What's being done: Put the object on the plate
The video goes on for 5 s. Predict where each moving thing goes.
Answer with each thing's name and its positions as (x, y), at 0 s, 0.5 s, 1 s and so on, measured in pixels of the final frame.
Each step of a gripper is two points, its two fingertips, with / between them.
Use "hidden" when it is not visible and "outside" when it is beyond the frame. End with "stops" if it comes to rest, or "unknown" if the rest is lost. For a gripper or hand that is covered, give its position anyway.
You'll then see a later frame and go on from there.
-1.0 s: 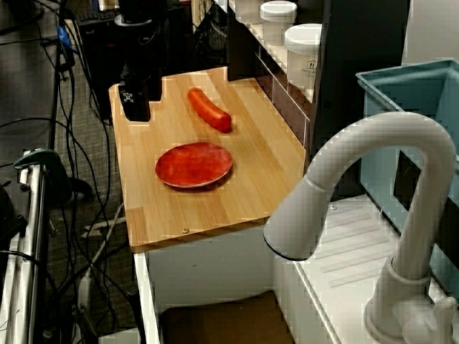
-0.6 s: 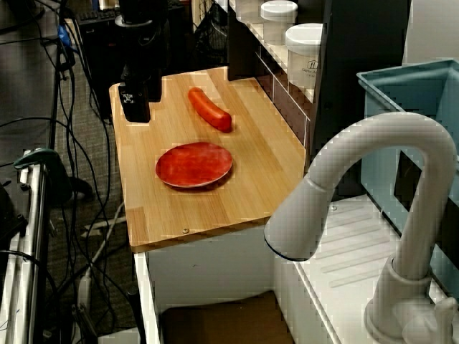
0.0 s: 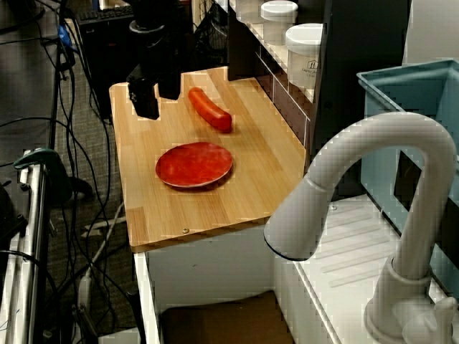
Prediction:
red toy sausage: (209, 111) (209, 111) (209, 111) (209, 111) (209, 111) (209, 111) (207, 107) (203, 97) (199, 87) (193, 124) (190, 152)
black robot gripper: (151, 118)/(171, 98) (175, 95)/(199, 81) (186, 93)/(214, 82) (188, 105)/(214, 92) (195, 105)/(218, 90) (200, 104)/(223, 88) (197, 111)/(220, 95) (191, 105)/(212, 90) (184, 100)/(204, 85) (178, 135)/(201, 120) (175, 164)/(201, 149)

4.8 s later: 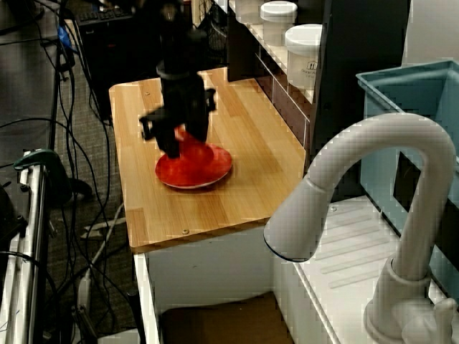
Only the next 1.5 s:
red toy sausage: (190, 145) (190, 159) (184, 159) (179, 159)
black robot gripper: (174, 157)/(199, 142) (175, 168)/(202, 153) (171, 154)/(201, 140) (167, 143)/(200, 130)

